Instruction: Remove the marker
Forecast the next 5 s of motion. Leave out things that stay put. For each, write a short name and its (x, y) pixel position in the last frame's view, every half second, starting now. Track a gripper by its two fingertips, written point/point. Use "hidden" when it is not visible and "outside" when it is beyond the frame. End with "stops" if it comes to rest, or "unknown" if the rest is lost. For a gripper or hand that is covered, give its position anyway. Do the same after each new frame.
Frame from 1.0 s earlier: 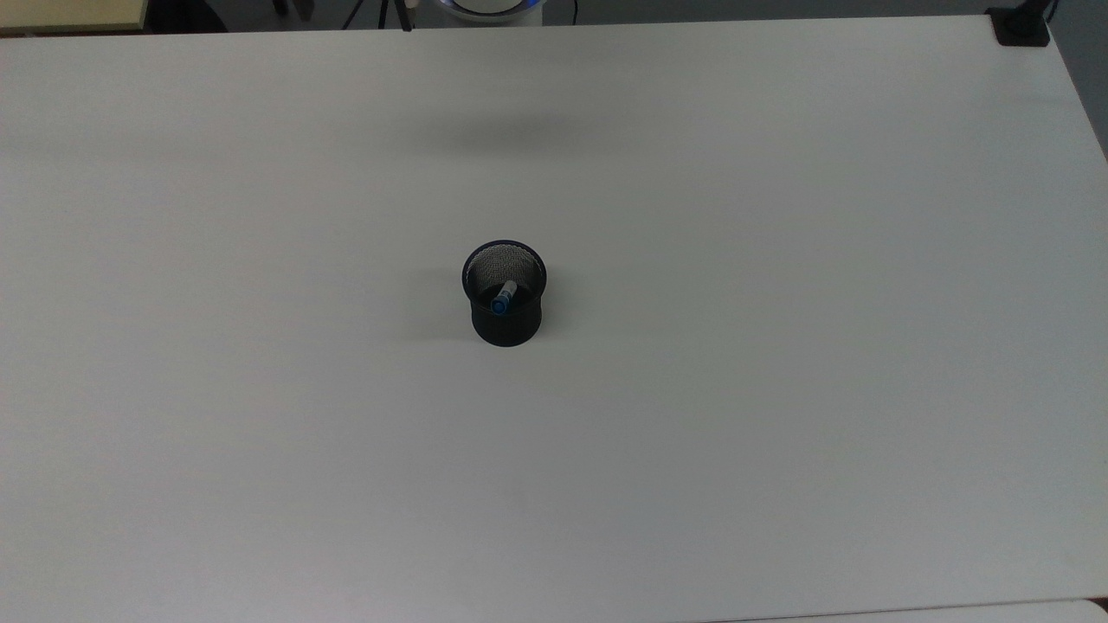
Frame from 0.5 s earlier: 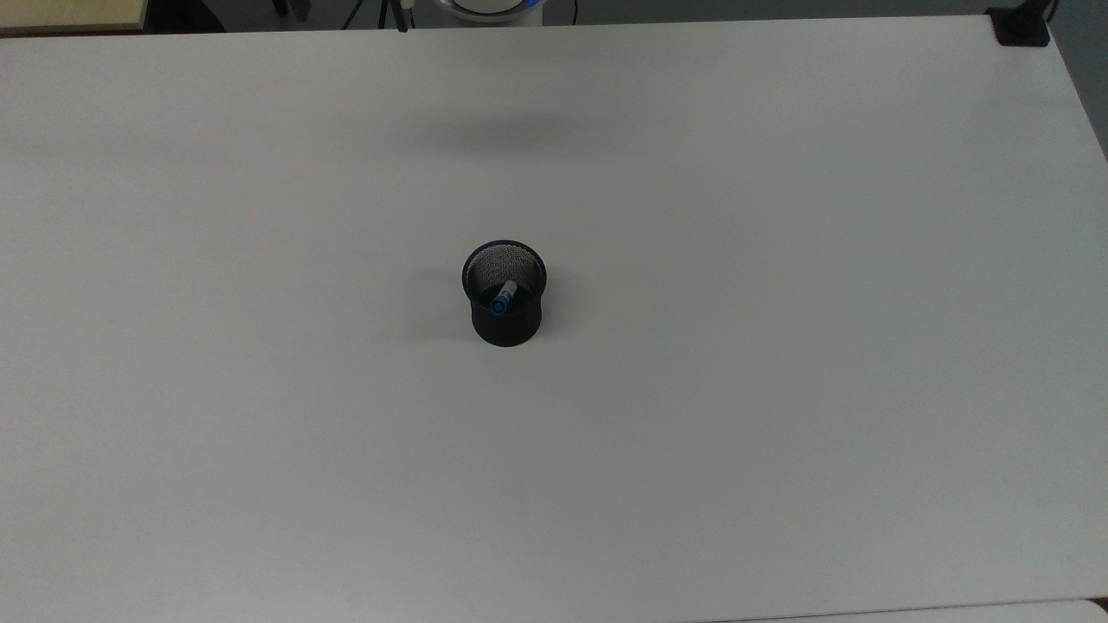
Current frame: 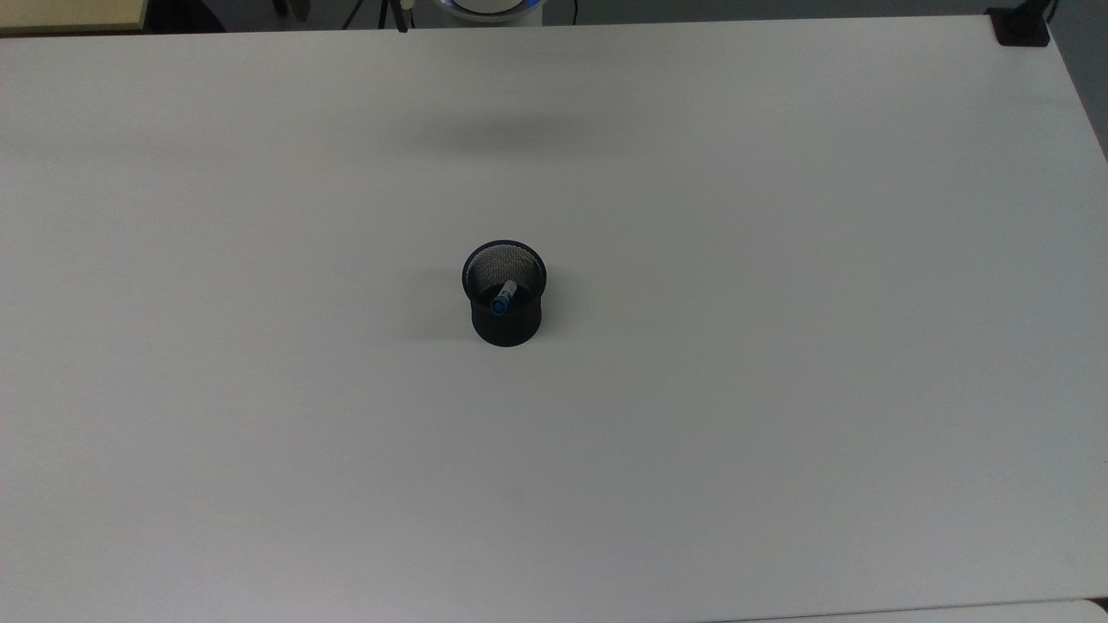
blue and white marker: (504, 296) (504, 296) (504, 296) (504, 296) (504, 296) (504, 296) (504, 296) (502, 297) (501, 295) (485, 282) (445, 201)
gripper: (312, 20)/(403, 29) (318, 29)/(409, 36) (318, 50)/(409, 57) (338, 195)/(423, 201) (421, 257)/(487, 256) (467, 292)/(531, 289) (468, 298)/(519, 297) (478, 321)/(514, 320) (486, 322)/(506, 321) (476, 316)/(495, 316) (441, 233)/(461, 233)

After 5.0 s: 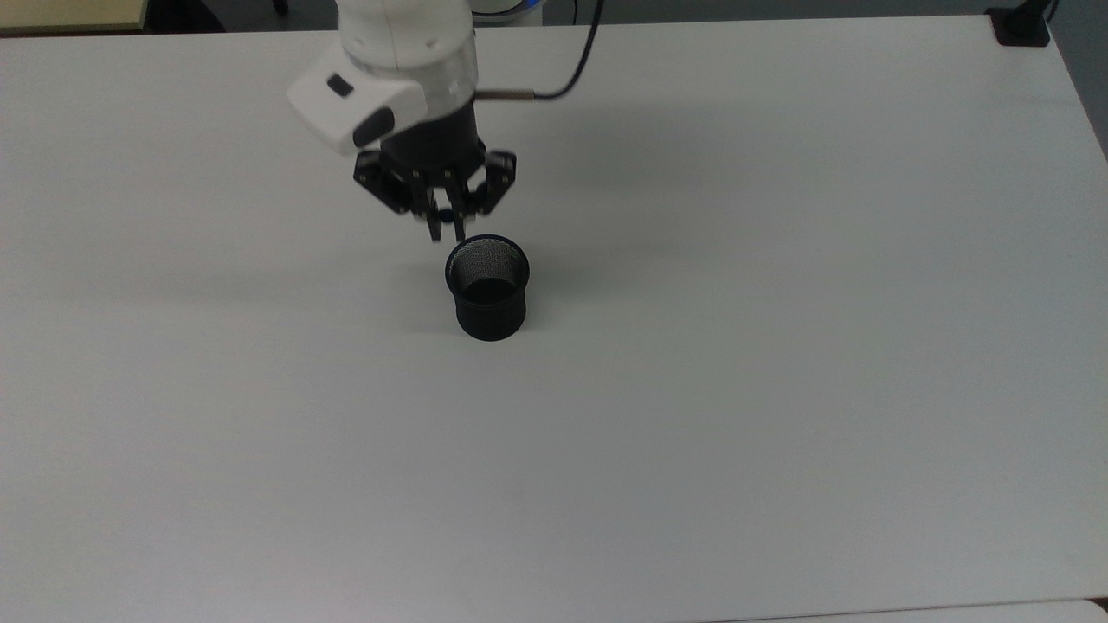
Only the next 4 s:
blue and white marker: (445, 201) (459, 118) hidden hidden hidden hidden (589, 183) (577, 185) (578, 185)
gripper: (441, 233)/(461, 233) (463, 140)/(481, 137) (540, 154)/(555, 150) (580, 197)/(595, 193) (609, 216)/(628, 215) (592, 224)/(652, 224) (500, 166)/(585, 173) (317, 67)/(410, 88) (322, 83)/(414, 102)

